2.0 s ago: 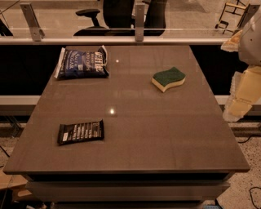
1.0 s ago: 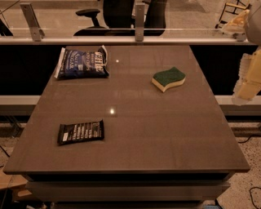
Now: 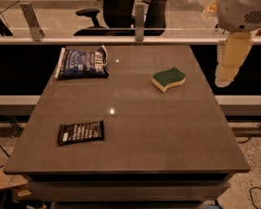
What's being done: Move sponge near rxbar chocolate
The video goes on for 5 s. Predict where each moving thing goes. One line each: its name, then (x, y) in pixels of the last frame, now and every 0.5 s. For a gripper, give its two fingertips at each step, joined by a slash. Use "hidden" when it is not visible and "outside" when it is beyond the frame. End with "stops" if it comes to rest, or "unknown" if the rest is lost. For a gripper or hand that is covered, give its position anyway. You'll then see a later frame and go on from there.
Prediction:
robot gripper: (222, 85)/(203, 16) (212, 81)/(196, 15) (204, 76)/(192, 17) (205, 74)/(184, 20) (205, 74)/(179, 23) (203, 74)/(175, 27) (201, 75)/(171, 30) (195, 81)/(166, 39) (189, 89)/(160, 50) (185, 94)/(157, 57) (185, 95)/(156, 59)

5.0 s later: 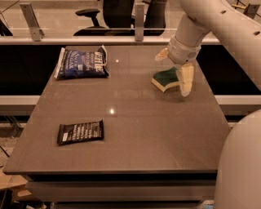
green and yellow sponge: (169, 79) (169, 79) (169, 79) (169, 78) (165, 73) (166, 74) (168, 75) (162, 84) (157, 92) (150, 100) (142, 106)
robot gripper: (185, 95)/(156, 59) (185, 95)/(156, 63) (181, 93)/(159, 71) (174, 86)/(161, 72) (170, 80)/(157, 67) (171, 82)/(157, 67) (172, 83)/(158, 68) (167, 93)/(154, 76) (161, 102)/(150, 84) (154, 111)/(145, 91) (144, 117)/(138, 96)

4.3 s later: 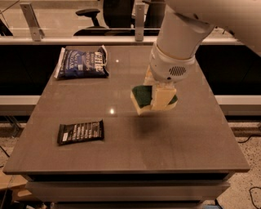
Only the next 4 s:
green and yellow sponge: (153, 98) (145, 104) (136, 109) (130, 116) (127, 127) (128, 130) (128, 133) (129, 136) (128, 140)
robot gripper: (157, 109)/(147, 89) (147, 115)/(140, 94) (137, 121)/(134, 100) (128, 129)/(128, 107) (124, 138)/(125, 117) (125, 142)/(126, 120) (126, 145)/(126, 123) (126, 149)/(126, 124) (125, 153)/(126, 120)

